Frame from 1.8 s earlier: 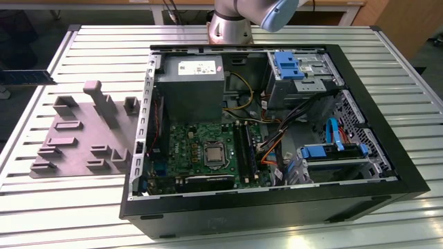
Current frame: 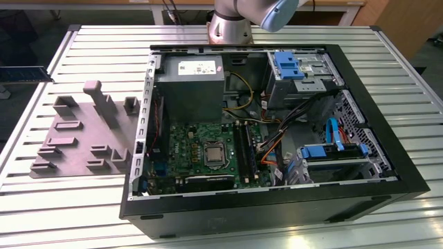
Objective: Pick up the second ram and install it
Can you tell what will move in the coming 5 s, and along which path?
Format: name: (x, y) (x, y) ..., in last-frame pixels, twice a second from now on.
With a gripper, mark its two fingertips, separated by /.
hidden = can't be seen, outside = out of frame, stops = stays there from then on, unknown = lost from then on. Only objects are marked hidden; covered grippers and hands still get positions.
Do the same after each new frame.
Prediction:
blue RAM stick: (0, 75) (0, 73) (0, 72) (0, 71) (5, 71) (11, 70) (20, 70) (31, 70) (44, 70) (61, 70) (78, 69)
gripper: (1, 82)/(0, 84) (1, 82)/outside outside outside (3, 78)/(2, 80) (13, 78)/(12, 80) (21, 78)/(20, 79) (31, 77)/(30, 79) (45, 77)/(44, 79) (62, 77)/(61, 79) (78, 77)/(77, 79)

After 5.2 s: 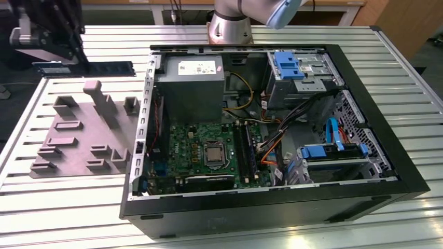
blue RAM stick: (84, 69) (99, 69) (113, 69) (124, 69) (136, 69) (148, 69) (160, 68) (173, 68) (185, 68) (197, 68) (208, 68)
gripper: (85, 77)/(84, 79) (99, 77)/(98, 78) (111, 76)/(111, 78) (123, 76)/(122, 78) (133, 76)/(133, 78) (145, 76)/(145, 78) (157, 76)/(157, 77) (169, 75)/(169, 77) (182, 75)/(182, 77) (193, 75)/(193, 76) (203, 75)/(203, 76)

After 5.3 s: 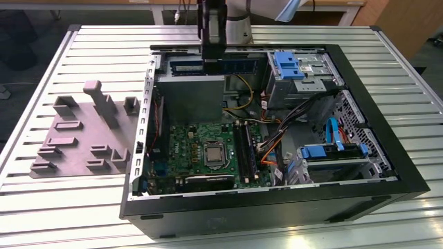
blue RAM stick: (214, 68) (224, 68) (234, 67) (243, 67) (252, 67) (260, 67) stops
gripper: (209, 74)/(209, 76) (219, 74)/(219, 76) (228, 74)/(228, 76) (238, 74)/(238, 75) (247, 74)/(247, 75) (256, 73)/(256, 75) stops

